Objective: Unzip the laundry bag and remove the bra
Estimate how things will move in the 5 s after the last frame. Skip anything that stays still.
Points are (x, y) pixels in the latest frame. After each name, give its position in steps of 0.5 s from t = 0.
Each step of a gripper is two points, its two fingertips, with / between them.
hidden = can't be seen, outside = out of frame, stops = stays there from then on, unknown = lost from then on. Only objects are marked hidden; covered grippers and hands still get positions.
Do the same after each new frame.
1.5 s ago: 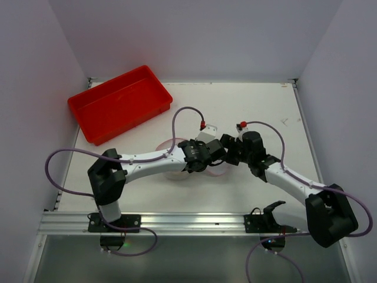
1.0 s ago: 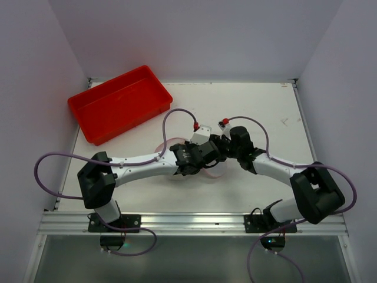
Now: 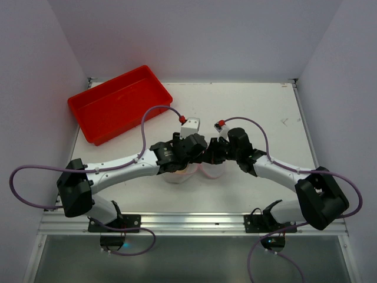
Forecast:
beige bra: (178, 162) (178, 162) (177, 162) (177, 162) (180, 157) (180, 149) (150, 83) (128, 80) (140, 88) stops
robot's left gripper: (184, 150)/(198, 152) (183, 153)/(192, 154) (179, 155)/(187, 157) (182, 157)/(185, 157) (184, 146)/(184, 146) (173, 125)/(173, 125) (136, 55)/(136, 55) (112, 48)/(112, 48) (126, 79)/(143, 74) (169, 103)/(188, 104) (181, 161)/(191, 163)
robot's right gripper: (199, 159)/(199, 159) (200, 158)/(200, 158) (201, 156)/(201, 156) (201, 155)/(201, 155) (203, 154)/(203, 154) stops

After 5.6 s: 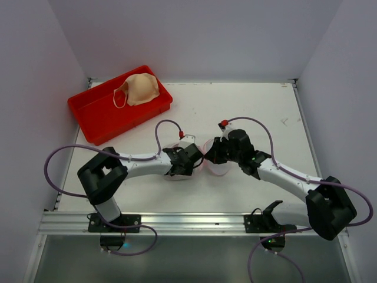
white mesh laundry bag with pink trim: (193, 160) (194, 159) (197, 157) (197, 156) (196, 154) (198, 156) (205, 157) (204, 157) (203, 154) (195, 147) (190, 152)
pale pink bra: hidden (176, 149) (158, 102) (106, 89) (113, 107) stops
robot's left gripper: (176, 167)/(186, 169) (185, 158)/(185, 158) (151, 97)/(151, 97) (110, 94)/(111, 94) (121, 111)/(138, 105) (165, 160)/(175, 158) (165, 157)/(174, 155) (164, 157)/(172, 156) (165, 158)/(170, 157) (174, 153)/(174, 153) (179, 155)/(179, 155)
robot's right gripper: (205, 156)/(205, 156) (206, 156)/(207, 156) (208, 157)/(208, 157) (208, 158)/(209, 158) (207, 152)/(207, 152) (204, 151)/(212, 150) (227, 154)/(243, 161) (226, 161)/(236, 171) (233, 153)/(234, 153) (218, 144)/(218, 144) (196, 154)/(197, 153)

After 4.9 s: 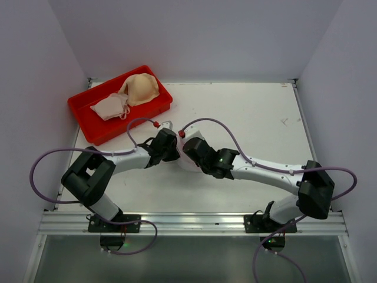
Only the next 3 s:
robot's left gripper: (178, 155)/(179, 155) (179, 158)/(179, 158) (169, 164)/(174, 162) (139, 164)/(156, 157) (129, 138)/(147, 131) (83, 126)/(106, 117) (46, 138)/(74, 129)
robot's right gripper: (199, 151)/(199, 151) (184, 168)/(187, 164) (185, 174)/(189, 169) (181, 180)/(189, 169) (194, 121)/(214, 114) (275, 112)/(300, 117) (302, 138)/(329, 140)

